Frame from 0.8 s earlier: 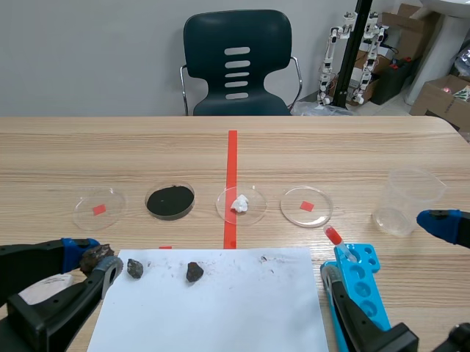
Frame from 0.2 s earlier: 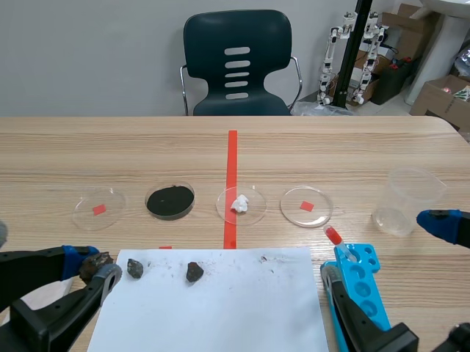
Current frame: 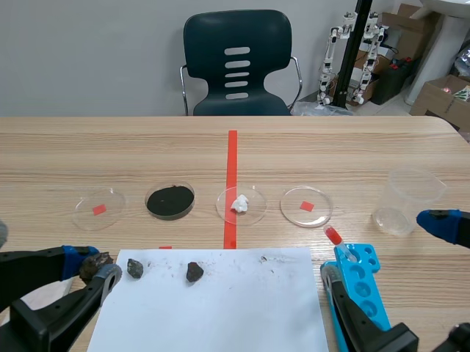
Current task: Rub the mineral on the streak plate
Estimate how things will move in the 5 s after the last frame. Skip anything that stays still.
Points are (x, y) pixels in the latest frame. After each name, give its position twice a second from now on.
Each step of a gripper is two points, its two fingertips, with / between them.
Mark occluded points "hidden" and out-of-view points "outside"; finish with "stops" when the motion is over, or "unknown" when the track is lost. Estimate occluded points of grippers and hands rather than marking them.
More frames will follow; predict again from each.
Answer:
left gripper: (95, 253)/(115, 269) (93, 252)/(109, 260) (56, 270)/(70, 276) (38, 274)/(53, 278) (42, 275)/(57, 279) (39, 274)/(54, 279) (45, 274)/(59, 279) (47, 274)/(62, 279) (37, 274)/(52, 278) (29, 277)/(44, 281) (51, 274)/(65, 279)

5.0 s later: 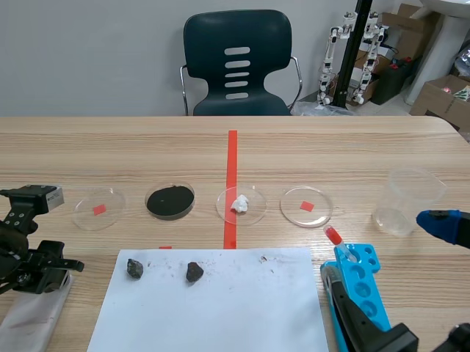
dark brown mineral rock: hidden hidden hidden hidden hidden (74, 206) (80, 224) (88, 246) (95, 268) stops
left gripper: (51, 274)/(65, 279) (54, 277)/(69, 281) (56, 273)/(71, 278) (58, 269)/(72, 273) (60, 255)/(75, 261) (68, 208)/(85, 215) (77, 214)/(95, 224) (87, 234)/(104, 247) (96, 254)/(113, 270) stops

